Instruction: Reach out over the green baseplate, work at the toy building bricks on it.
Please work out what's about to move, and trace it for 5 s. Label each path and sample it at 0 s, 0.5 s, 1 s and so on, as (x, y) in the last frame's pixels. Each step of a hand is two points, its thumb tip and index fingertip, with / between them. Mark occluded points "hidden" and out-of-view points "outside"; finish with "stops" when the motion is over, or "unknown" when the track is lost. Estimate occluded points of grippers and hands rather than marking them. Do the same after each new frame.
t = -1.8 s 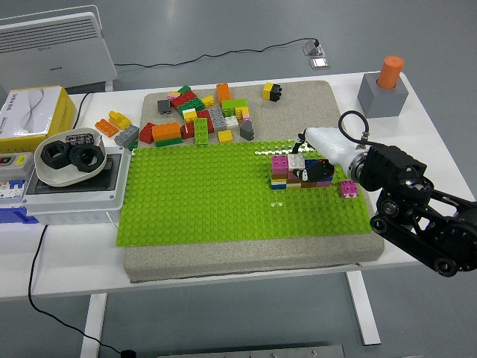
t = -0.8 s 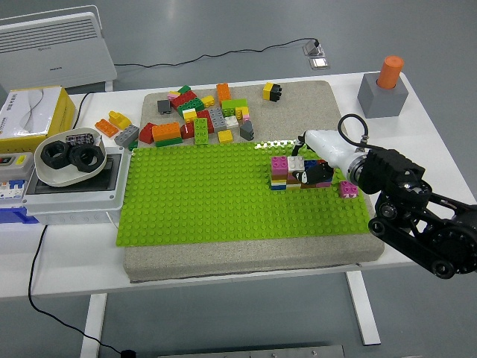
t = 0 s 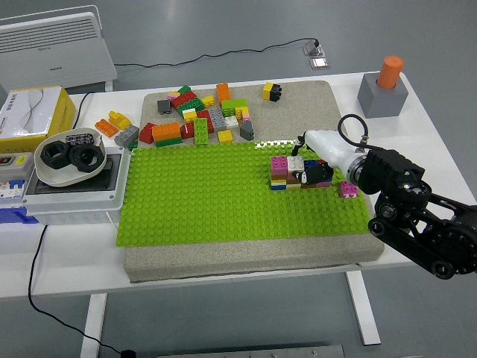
white and black robot hand: (292, 173)/(293, 155) (292, 173)/(293, 155) (291, 172)/(292, 154) (292, 172)/(291, 153) (292, 173)/(290, 152) (293, 173)/(290, 153) (293, 174)/(289, 149) (291, 171)/(289, 136) (288, 158)/(295, 116) (298, 148)/(315, 106) (279, 175)/(295, 148)

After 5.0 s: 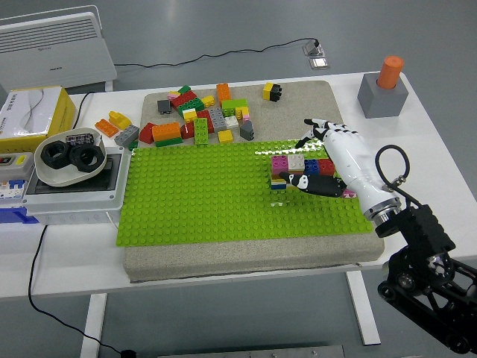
white and black robot hand: (279, 175)/(295, 148) (276, 182)/(292, 157) (278, 179)/(293, 154) (280, 180)/(295, 156) (281, 182)/(295, 158) (281, 182)/(295, 158) (281, 183)/(295, 158) stops

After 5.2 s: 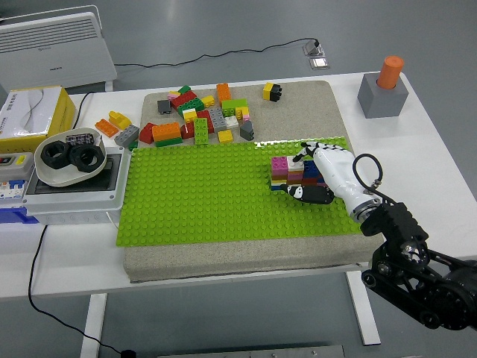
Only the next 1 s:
white and black robot hand: (280, 186)/(293, 161) (279, 172)/(294, 147) (285, 161)/(301, 138)

